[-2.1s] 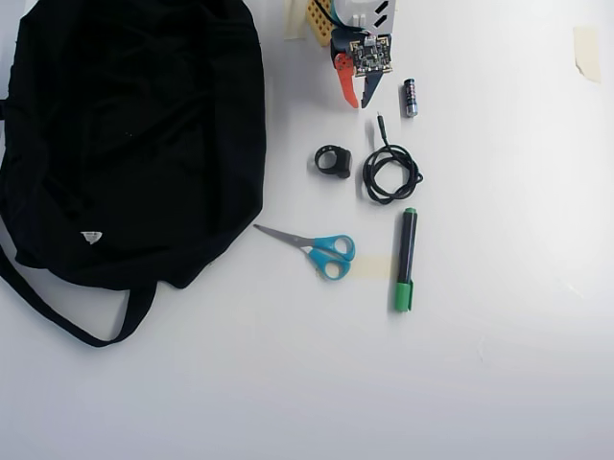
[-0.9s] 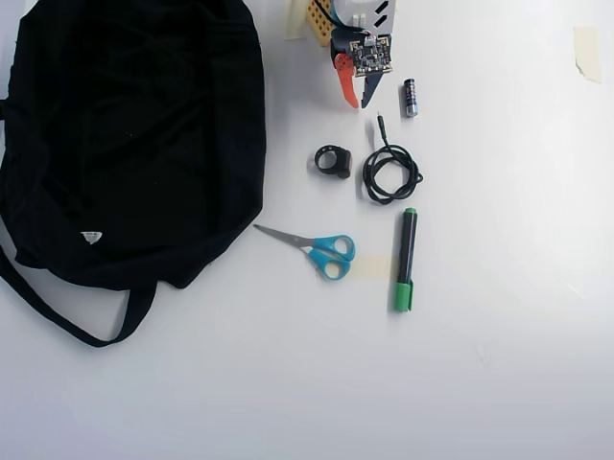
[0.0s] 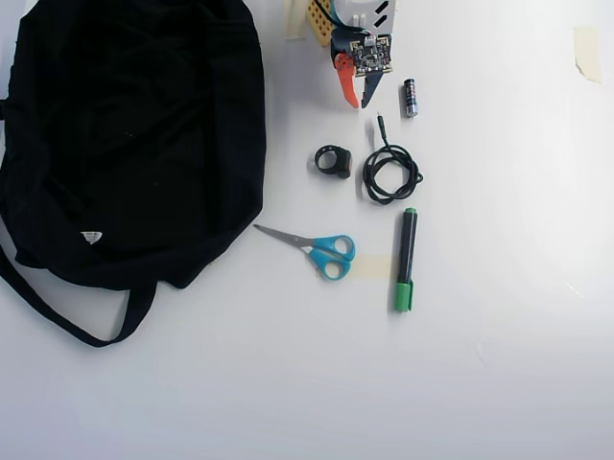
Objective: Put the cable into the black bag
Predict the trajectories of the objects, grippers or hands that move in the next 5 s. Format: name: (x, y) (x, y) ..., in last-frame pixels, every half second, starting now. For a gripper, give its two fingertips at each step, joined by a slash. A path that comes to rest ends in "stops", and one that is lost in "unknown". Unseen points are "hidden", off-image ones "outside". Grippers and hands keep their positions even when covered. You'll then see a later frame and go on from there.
orange and blue gripper: (357, 107)/(363, 107) (365, 128)/(371, 128) (378, 150)/(386, 150) (397, 185)/(408, 185) (399, 231)/(410, 232) (387, 257)/(399, 259) (391, 252)/(403, 254) (391, 219)/(400, 219) (391, 172)/(400, 170) (404, 150)/(413, 149) (405, 133)/(413, 129)

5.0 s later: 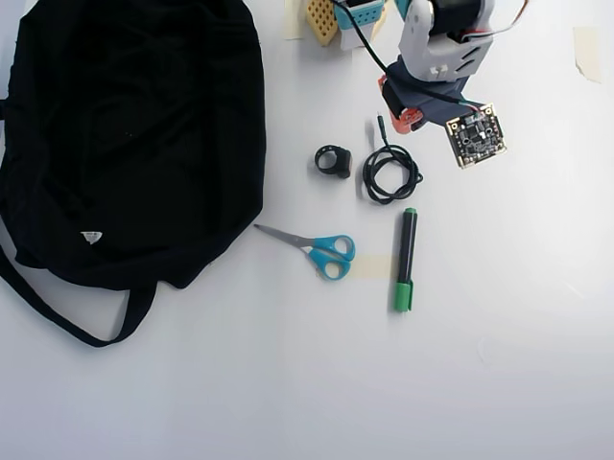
coiled black cable: (391, 172) (391, 172) (391, 172) (391, 172) (395, 172) (405, 174) (414, 176) (387, 144) (360, 111) (311, 81) (179, 62)
orange and blue gripper: (405, 133)/(413, 129) (389, 170)/(399, 164) (375, 180)/(395, 169) (362, 191)/(392, 174) (359, 197)/(390, 179) (373, 196)/(392, 184) (387, 195)/(394, 189) (358, 155)/(366, 152) (330, 116)/(338, 115) (281, 77)/(290, 79) (151, 43)/(159, 49)

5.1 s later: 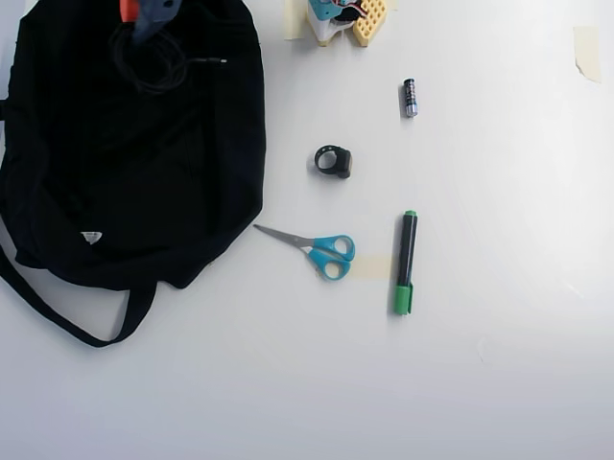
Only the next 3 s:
coiled black cable: (153, 58) (153, 87) stops
orange and blue gripper: (125, 36)/(133, 43) (129, 63)/(144, 84) (285, 84)/(294, 91) (351, 100)/(357, 101) (355, 108)/(361, 109) stops

